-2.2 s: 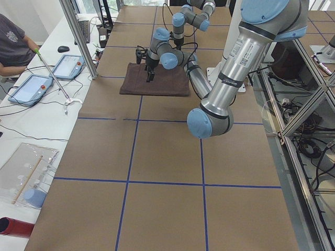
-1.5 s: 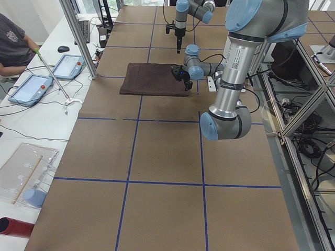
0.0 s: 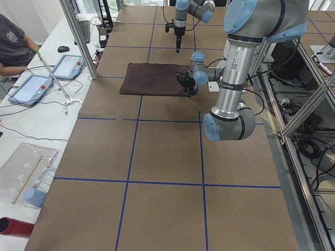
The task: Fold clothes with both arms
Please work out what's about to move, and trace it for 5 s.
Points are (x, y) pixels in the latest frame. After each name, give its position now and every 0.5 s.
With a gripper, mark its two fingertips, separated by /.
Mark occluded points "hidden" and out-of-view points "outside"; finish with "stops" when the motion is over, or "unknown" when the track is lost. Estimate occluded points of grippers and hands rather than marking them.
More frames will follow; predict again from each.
dark brown cloth: (155, 79) (155, 79) (155, 79) (156, 79) (156, 79) (156, 79) (156, 79) (156, 79) (156, 79) (157, 79) (163, 81)
robot's left gripper: (190, 97)/(185, 91) (187, 96)/(187, 95) (187, 92)/(186, 91) (187, 88)/(187, 87) (187, 87)/(187, 87) (187, 87)/(187, 86) (187, 86)/(187, 86) (187, 87)/(186, 86) (186, 87)/(186, 86) (187, 86)/(187, 85) (196, 84)/(196, 83)
robot's right gripper: (178, 53)/(178, 47) (178, 53)/(178, 47) (178, 53)/(179, 47) (184, 59)/(187, 53) (184, 66)/(191, 61) (184, 71)/(191, 67) (184, 72)/(191, 67) (186, 72)/(190, 69) (186, 70)/(186, 70) (185, 69)/(186, 69) (191, 66)/(191, 66)

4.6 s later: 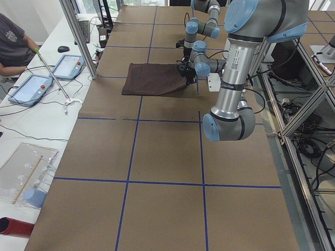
dark brown cloth: (157, 79) (165, 81) (169, 82) (165, 83) (160, 84) (155, 84) (153, 83) stops
robot's left gripper: (188, 85)/(187, 85) (200, 83)/(199, 82) (204, 79)/(204, 79) (180, 76)/(180, 75) (164, 84)/(164, 83) (151, 87)/(151, 86) (125, 100)/(123, 93) (122, 103)/(120, 92) (115, 121)/(118, 108) (116, 163)/(127, 149) (130, 185)/(142, 170)
robot's right gripper: (186, 69)/(186, 68) (193, 65)/(193, 65) (190, 63)/(190, 63) (174, 61)/(174, 61) (159, 65)/(159, 65) (148, 68)/(148, 68) (132, 65)/(136, 63) (124, 56)/(132, 52) (134, 30)/(138, 25) (155, 8)/(155, 4) (168, 2)/outside

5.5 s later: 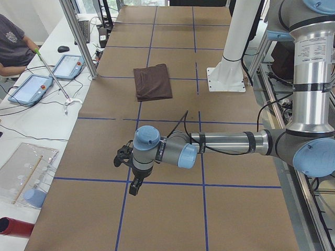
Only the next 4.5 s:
robot's left gripper: (135, 192)/(144, 175) (143, 182)/(150, 164) (143, 179)/(150, 161) stops

